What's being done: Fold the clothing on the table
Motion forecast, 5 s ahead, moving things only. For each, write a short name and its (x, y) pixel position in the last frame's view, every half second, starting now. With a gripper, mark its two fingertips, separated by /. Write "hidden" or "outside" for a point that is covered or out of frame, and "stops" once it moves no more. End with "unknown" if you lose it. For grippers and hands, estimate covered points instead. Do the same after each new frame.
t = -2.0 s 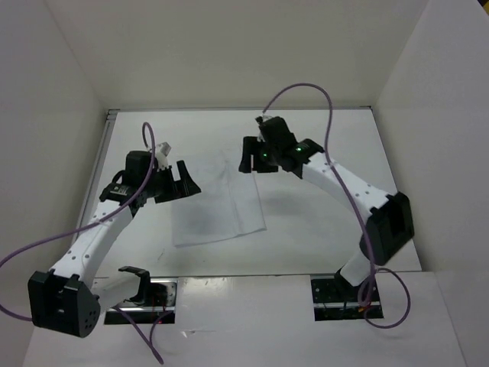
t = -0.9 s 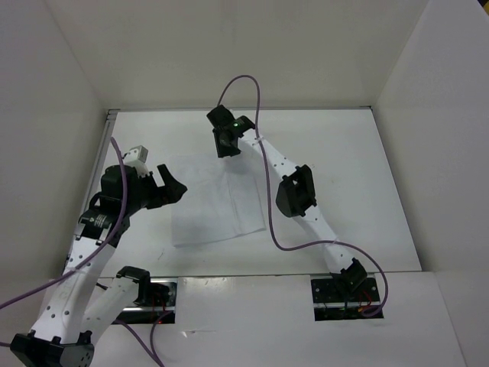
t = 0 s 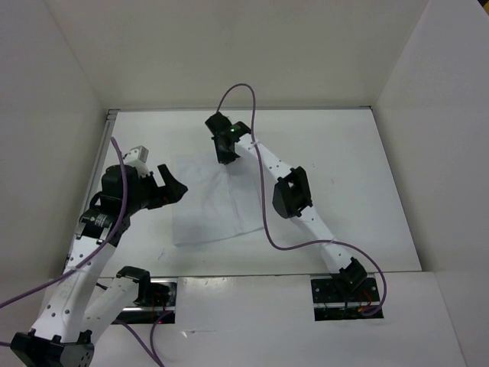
white cloth garment: (215, 198) (225, 182) (226, 181) (223, 189) (240, 198) (250, 200) (253, 200) (253, 200) (252, 190) (244, 147) (245, 122)
robot's left gripper: (164, 192)/(186, 187) (168, 188)/(190, 183) (166, 183)/(186, 175) (152, 174)/(172, 163) (154, 179)/(173, 167) (170, 177)/(183, 167) (195, 180)/(206, 170) (211, 176)/(219, 170) (224, 172)/(224, 172) (209, 109)/(209, 109) (201, 112)/(201, 112)
robot's right gripper: (226, 163)/(226, 163) (223, 134)/(223, 134) (221, 129)/(221, 129) (193, 135)/(193, 135) (246, 120)/(246, 120) (281, 155)/(281, 155) (280, 155)/(280, 155) (280, 159)/(280, 159) (281, 159)/(281, 159) (293, 129)/(293, 129) (296, 116)/(296, 116)

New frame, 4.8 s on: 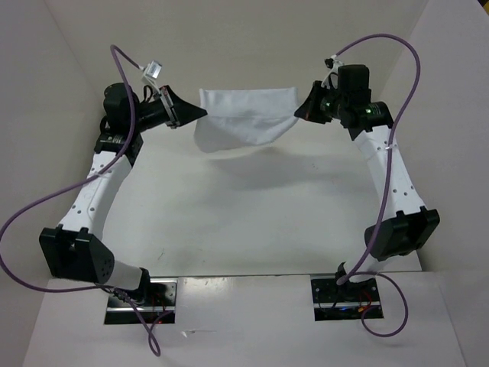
white cloth garment: (245, 117) (245, 130) (245, 104) (239, 186) (233, 203) (230, 200) stops
robot's left gripper: (206, 111)/(206, 111) (201, 106)/(201, 106) (199, 97)/(199, 97) (202, 199)/(202, 199) (192, 208)/(192, 208) (186, 193)/(186, 193) (190, 189)/(190, 189) (174, 188)/(191, 177) (215, 182)/(215, 182) (225, 203)/(225, 203) (224, 201)/(224, 201)
robot's right gripper: (296, 114)/(296, 114) (297, 121)/(297, 121) (295, 105)/(295, 105) (273, 229)/(273, 229) (270, 211)/(270, 211) (272, 192)/(272, 192) (273, 189)/(273, 189) (271, 185)/(287, 188) (273, 200)/(288, 204) (269, 200)/(279, 204) (268, 206)/(271, 207)

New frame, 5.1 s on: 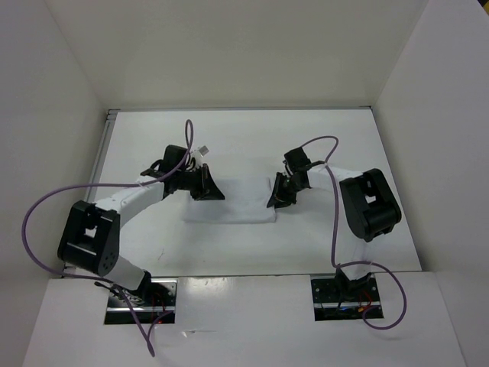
white cloth garment: (230, 200) (228, 200) (234, 199) (238, 197) (240, 196) (236, 198) (233, 200) stops
robot's left gripper: (224, 198)/(224, 198) (229, 213)/(229, 213) (237, 219)/(237, 219) (249, 210)/(249, 210) (207, 191)/(207, 191) (212, 200)/(212, 200) (214, 200)/(214, 200) (214, 200)/(214, 200) (204, 182)/(204, 182) (238, 193)/(238, 193) (223, 209)/(223, 209)
robot's right gripper: (268, 206)/(270, 207) (267, 207)/(267, 207) (270, 199)/(270, 199) (270, 190)/(270, 190) (270, 187)/(270, 187) (255, 186)/(255, 186) (225, 196)/(225, 196) (216, 199)/(216, 199) (220, 177)/(223, 177) (261, 169)/(261, 169) (261, 175)/(261, 175)

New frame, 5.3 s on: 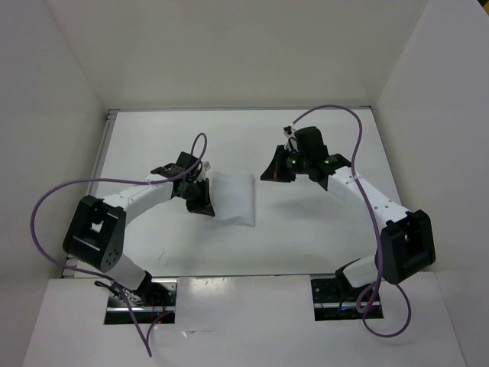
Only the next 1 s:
robot's left gripper: (214, 214)/(214, 214) (213, 217)/(215, 216) (190, 217)/(205, 211)
robot's right gripper: (261, 177)/(261, 177) (261, 180)/(269, 182) (278, 204)/(293, 210)

